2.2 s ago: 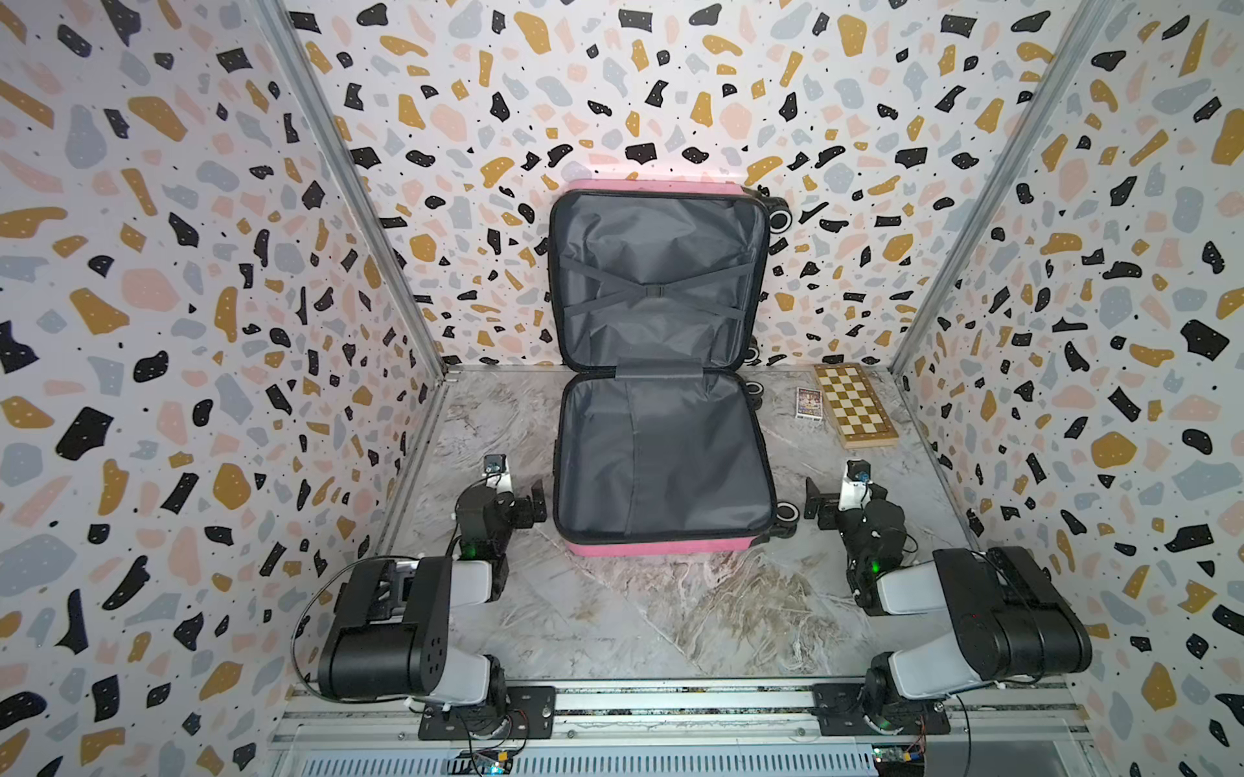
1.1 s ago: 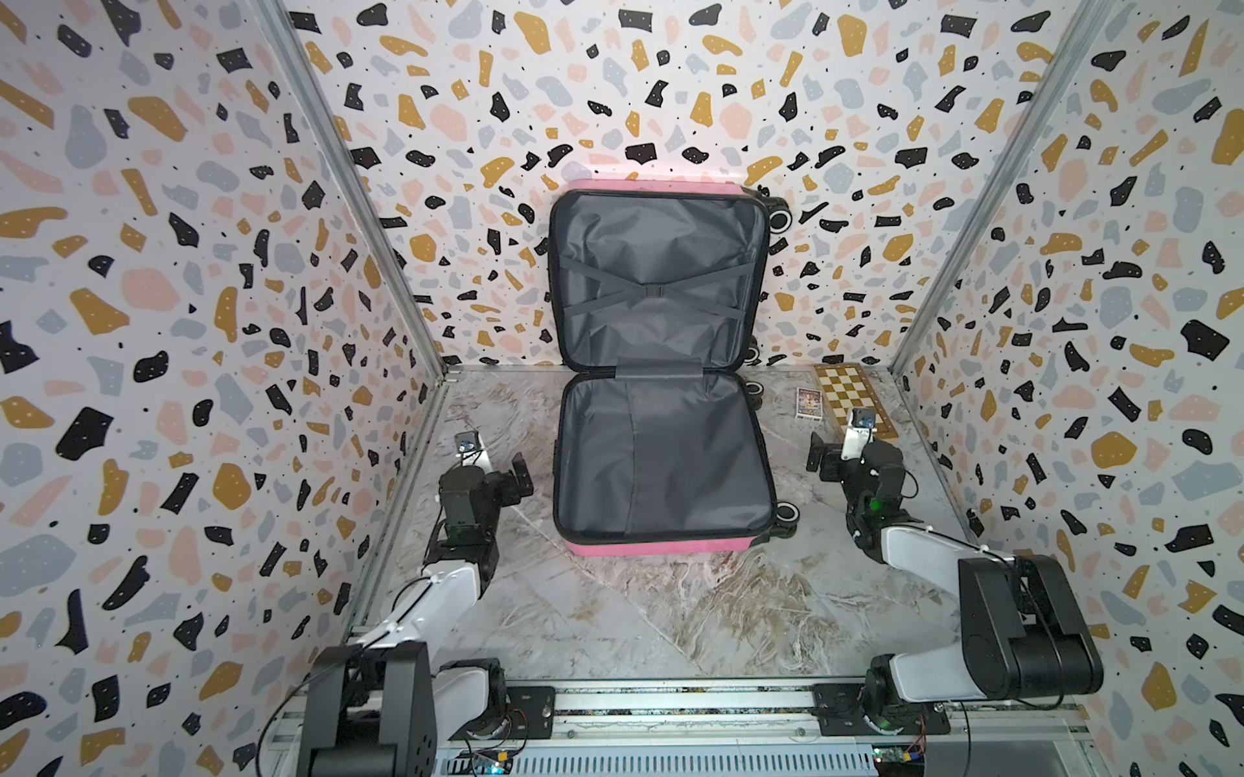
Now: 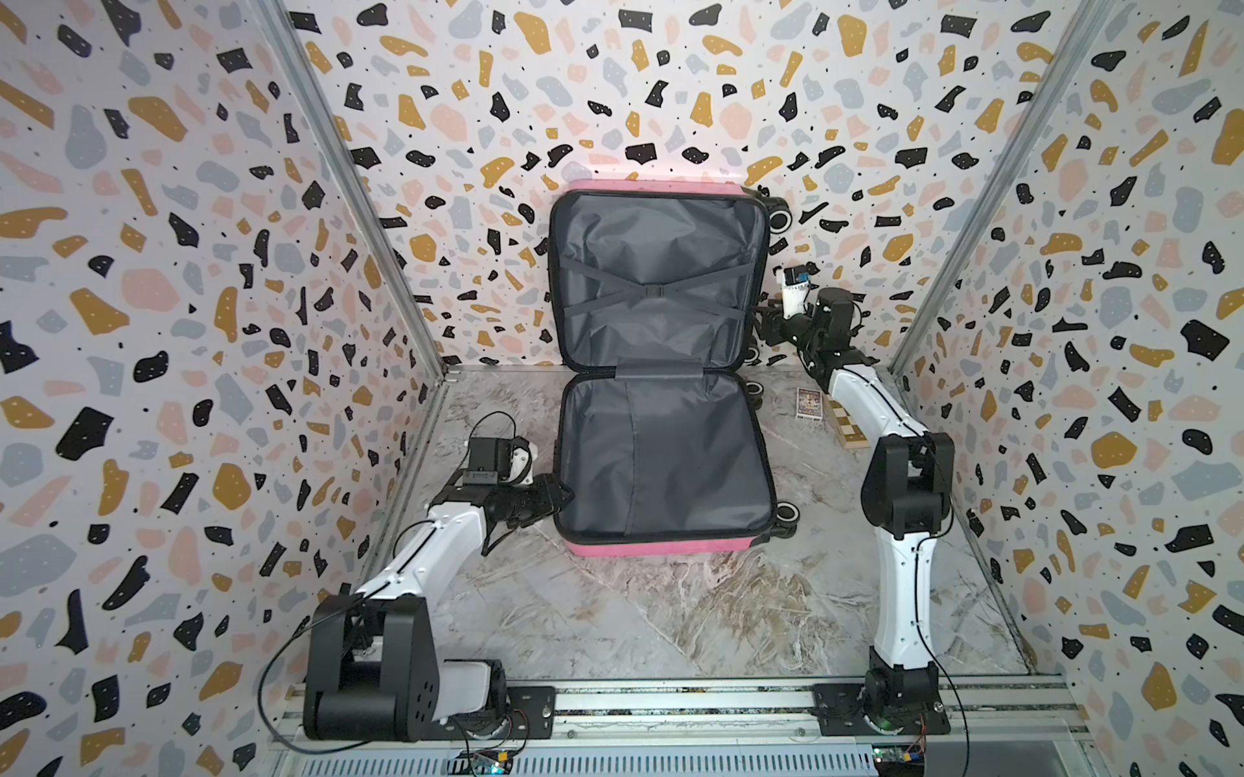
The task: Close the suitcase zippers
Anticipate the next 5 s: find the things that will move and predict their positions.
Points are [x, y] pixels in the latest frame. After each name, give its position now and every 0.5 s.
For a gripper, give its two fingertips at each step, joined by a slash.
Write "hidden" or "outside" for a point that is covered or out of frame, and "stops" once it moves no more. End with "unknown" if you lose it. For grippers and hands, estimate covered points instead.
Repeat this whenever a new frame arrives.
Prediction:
pink suitcase: [661, 369] [661, 369] [661, 369] [662, 388] [655, 430] [649, 460] [651, 462] [644, 453] [637, 447] stops
robot's left gripper: [553, 505]/[573, 496] [560, 505]/[569, 501] [562, 505]/[567, 502] [556, 500]/[569, 494] [514, 505]/[547, 490] [484, 539]/[526, 517] [533, 552]/[560, 535] [525, 540]/[553, 519] [493, 488]/[525, 466] [470, 495]/[517, 473] [539, 534]/[585, 522]
robot's right gripper: [749, 306]/[768, 300] [752, 291]/[764, 288] [751, 290]/[754, 289] [764, 332]/[767, 331] [759, 435]/[760, 435] [755, 504]/[767, 500] [773, 491]/[795, 488] [718, 536]/[735, 524] [624, 576]/[642, 555] [675, 543]/[701, 522] [805, 420]/[835, 418]

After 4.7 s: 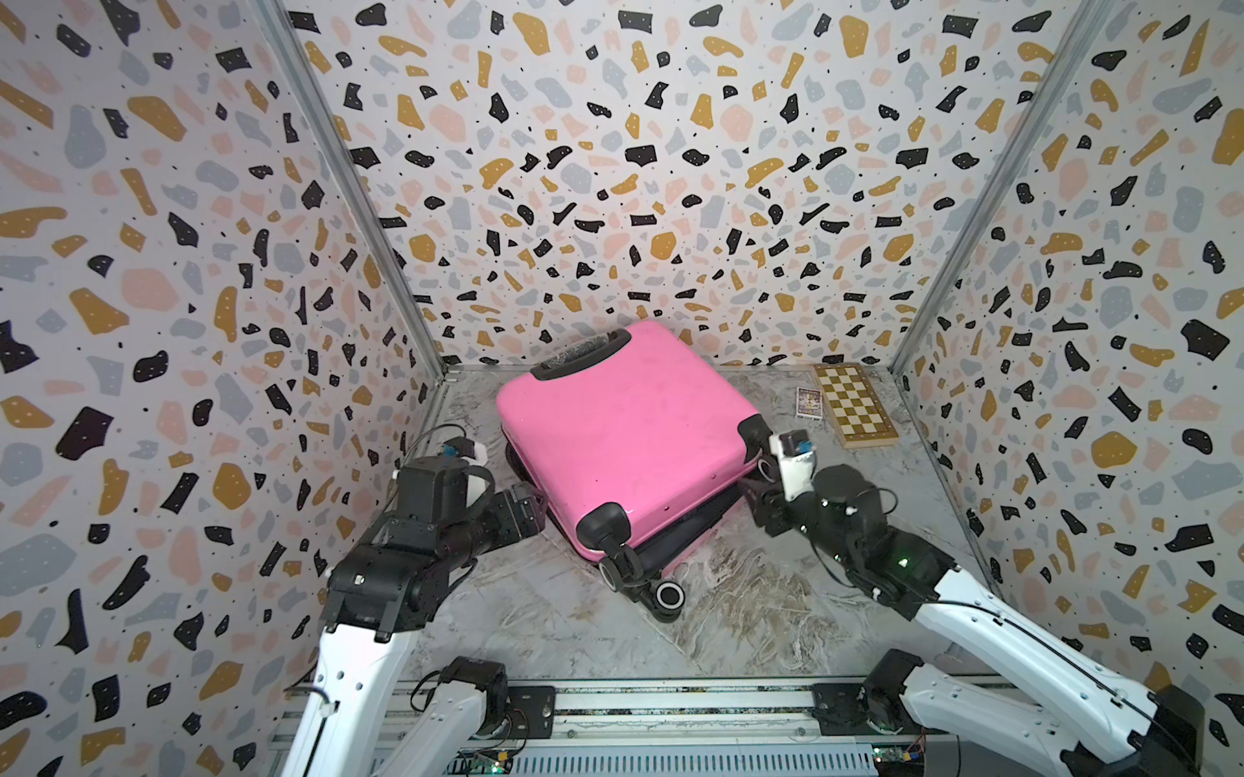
pink suitcase: [634, 447] [634, 447] [626, 449] [610, 456] [601, 460] [592, 459] [577, 456] stops
robot's left gripper: [497, 514]/[544, 496] [546, 532]/[592, 519] [539, 499]/[588, 483] [495, 470]/[548, 456] [459, 533]/[520, 519] [491, 513]/[542, 505] [558, 539]/[607, 550] [598, 542]/[652, 561] [618, 561]/[648, 569] [611, 560]/[633, 568] [606, 561]/[629, 569]
robot's right gripper: [738, 483]/[767, 471] [800, 424]/[825, 423] [759, 461]/[780, 453] [715, 508]/[733, 494] [694, 519]/[712, 504] [679, 534]/[694, 518] [664, 522]/[683, 503] [728, 516]/[750, 504] [720, 518]/[739, 505] [696, 541]/[708, 522] [684, 559]/[691, 543]

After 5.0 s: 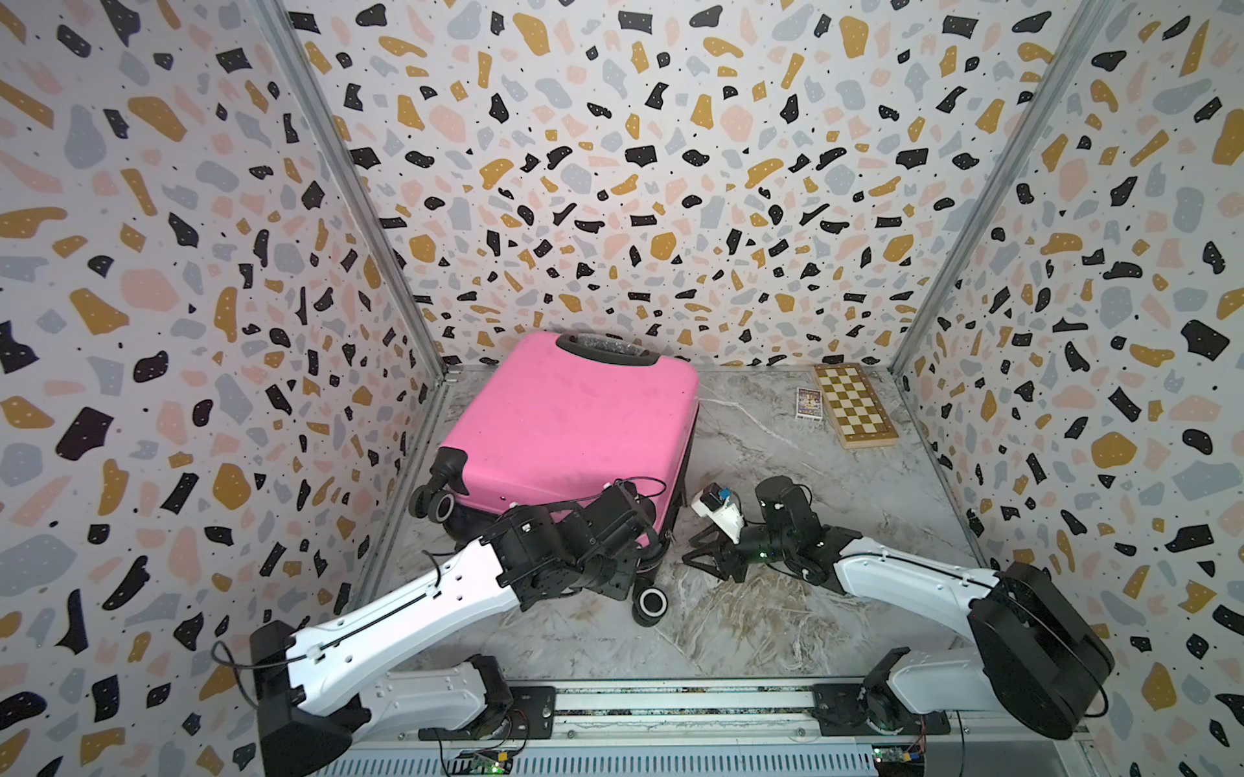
pink suitcase: [570, 456] [570, 456] [570, 456] [570, 456] [571, 456] [576, 455] [582, 453] [586, 453] [592, 452] [606, 451] [610, 451]
robot's left gripper: [606, 561]/[629, 569] [606, 562]/[629, 570] [606, 562]/[629, 570] [608, 562]/[631, 570] [607, 558]/[630, 566] [624, 544]/[647, 548] [643, 544]/[666, 546] [653, 541]/[676, 544] [605, 496]/[663, 511] [436, 533]/[504, 520] [501, 553]/[557, 541]
robot's right gripper: [683, 560]/[690, 544] [672, 550]/[676, 534] [670, 550]/[672, 536] [669, 550]/[670, 544] [673, 548]/[673, 547] [666, 559]/[667, 557] [655, 564]/[656, 562] [655, 559]/[656, 557] [677, 555]/[678, 553] [705, 531]/[706, 530] [715, 525]/[716, 525]

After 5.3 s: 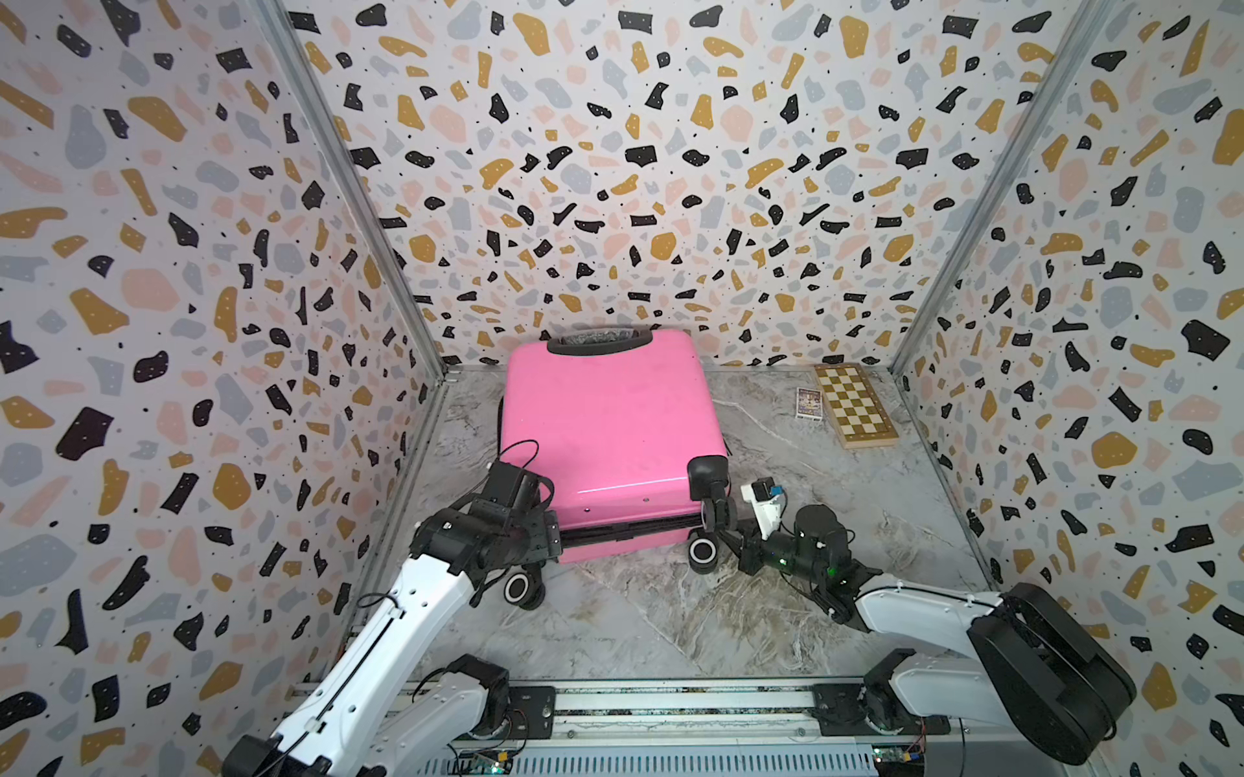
pink suitcase: [610, 451] [622, 448] [632, 447] [637, 447] [638, 447] [642, 447] [654, 447] [671, 447] [683, 442] stops
robot's left gripper: [500, 548]/[552, 536] [541, 542]/[561, 534] [562, 542]/[582, 531] [568, 548]/[589, 538] [570, 548]/[591, 539] [568, 546]/[589, 537] [597, 543]/[619, 533] [610, 543]/[657, 531] [567, 484]/[624, 487] [542, 451]/[596, 455] [570, 357]/[609, 359]
robot's right gripper: [715, 525]/[716, 525] [729, 515]/[730, 515] [730, 511]/[730, 511] [719, 519]/[719, 519] [691, 530]/[691, 530] [659, 537]/[660, 537] [645, 550]/[647, 549] [649, 555]/[650, 553] [708, 544]/[709, 543] [746, 521]/[748, 520] [743, 523]/[745, 522]

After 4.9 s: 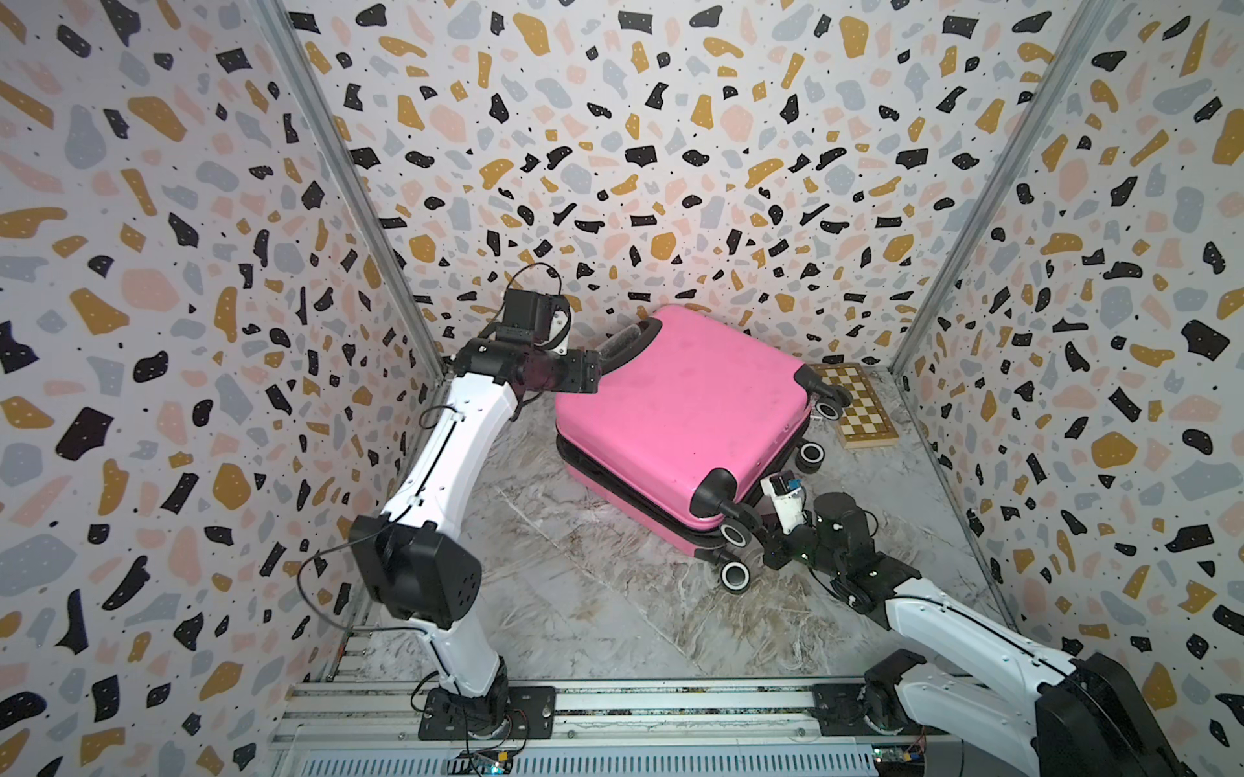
pink suitcase: [690, 435] [690, 435] [690, 435] [688, 435] [685, 435] [683, 435] [682, 436] [678, 440] [663, 449] stops
robot's left gripper: [557, 373]/[601, 375] [589, 348]/[620, 351] [599, 358]/[606, 360] [554, 406]/[567, 410] [546, 390]/[578, 394] [582, 346]/[610, 349] [599, 354]/[611, 358] [586, 375]/[589, 377] [562, 403]/[562, 403] [570, 457]/[600, 472] [687, 499]/[693, 549]

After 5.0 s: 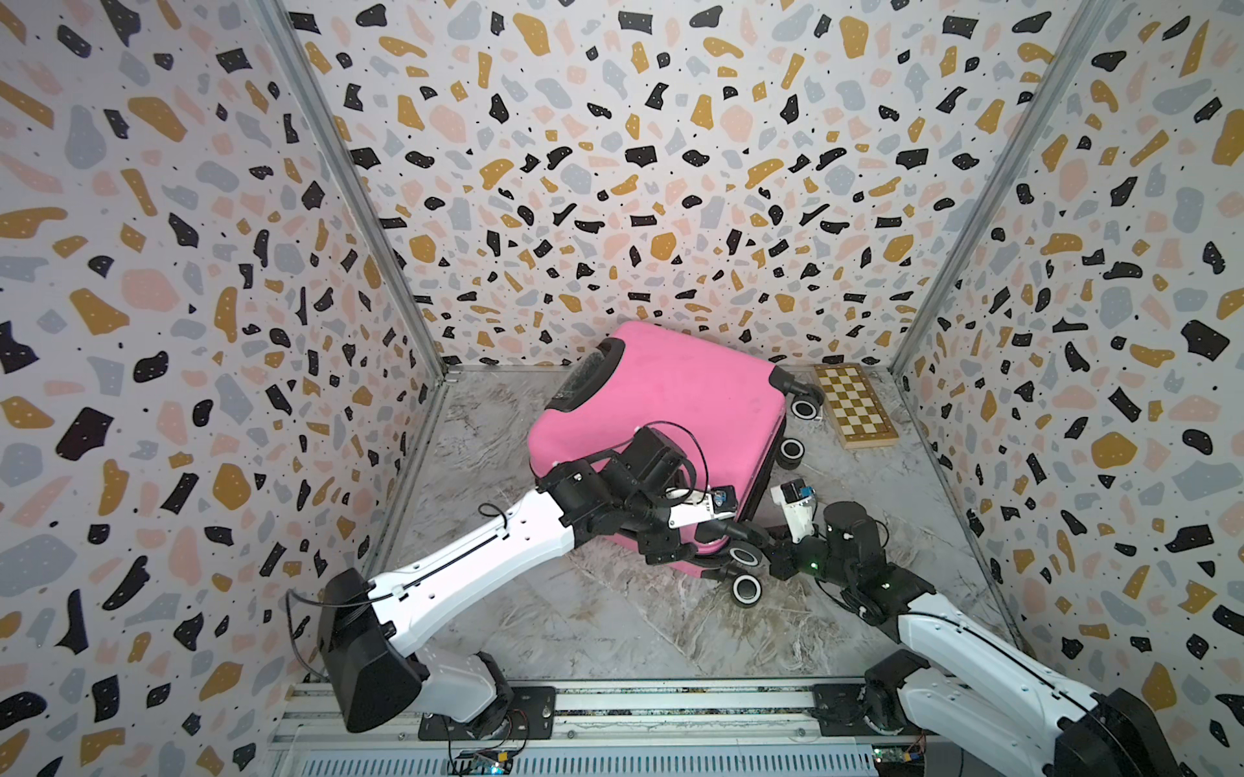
robot's left gripper: [687, 499]/[693, 549] [720, 480]/[724, 530] [730, 472]/[738, 520] [738, 470]/[747, 512] [748, 466]/[759, 505] [747, 465]/[758, 503] [731, 462]/[749, 516] [643, 413]/[685, 457] [557, 365]/[597, 374] [575, 381]/[599, 385] [569, 391]/[578, 391]
robot's right gripper: [748, 535]/[750, 534] [747, 543]/[748, 543] [745, 555]/[746, 555] [740, 558]/[741, 558] [745, 557]/[746, 557] [743, 559]/[744, 559] stops

